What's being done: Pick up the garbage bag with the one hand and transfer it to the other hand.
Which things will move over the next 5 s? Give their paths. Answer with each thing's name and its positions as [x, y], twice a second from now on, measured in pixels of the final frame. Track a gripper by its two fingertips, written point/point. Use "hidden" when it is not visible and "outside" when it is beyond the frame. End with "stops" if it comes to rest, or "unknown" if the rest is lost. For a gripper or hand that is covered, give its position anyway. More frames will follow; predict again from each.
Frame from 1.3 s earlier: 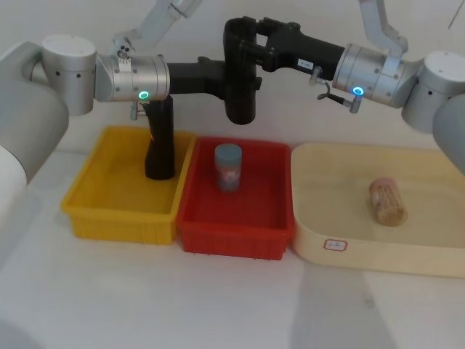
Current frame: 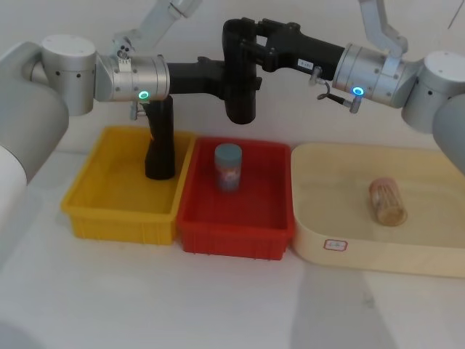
black garbage bag roll: [240, 71] [240, 71] [240, 71] [240, 71] [240, 71] [240, 71] [240, 71] [246, 70] [255, 68] [260, 66] [263, 65]
robot's left gripper: [249, 74]/[260, 85] [249, 74]/[260, 85] [249, 74]/[260, 85] [249, 74]/[260, 85] [249, 74]/[260, 85] [249, 74]/[260, 85] [249, 74]/[260, 85] [255, 73]/[266, 85] [267, 70]/[278, 83] [271, 66]/[282, 79] [274, 64]/[285, 77]
robot's right gripper: [227, 32]/[240, 20] [227, 32]/[240, 20] [227, 33]/[240, 20] [227, 32]/[240, 20] [227, 33]/[240, 20] [227, 32]/[240, 20] [227, 32]/[240, 20] [231, 29]/[244, 16] [237, 27]/[250, 15] [241, 30]/[255, 17] [242, 34]/[255, 22]

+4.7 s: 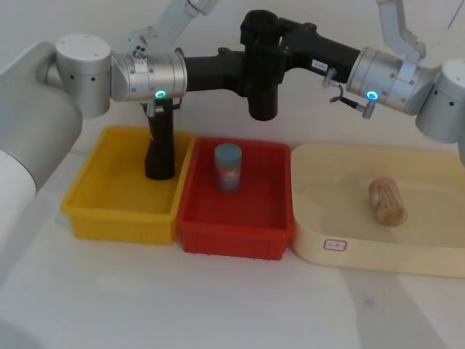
black garbage bag roll: [262, 65] [264, 65] [266, 63] [266, 63] [267, 63] [266, 63] [265, 65] [265, 69] [264, 72] [281, 80] [324, 83]
robot's left gripper: [272, 65]/[283, 78] [275, 64]/[287, 77] [277, 62]/[289, 75] [277, 63]/[289, 76] [277, 63]/[289, 76] [277, 63]/[289, 76] [277, 63]/[289, 76] [277, 63]/[289, 76] [273, 57]/[294, 82] stops
robot's right gripper: [242, 31]/[256, 19] [241, 35]/[255, 23] [237, 41]/[256, 24] [234, 45]/[261, 21] [236, 42]/[258, 22] [240, 38]/[254, 25] [240, 38]/[254, 25] [240, 38]/[254, 25] [241, 42]/[255, 28] [260, 50]/[276, 35] [300, 54]/[318, 38]

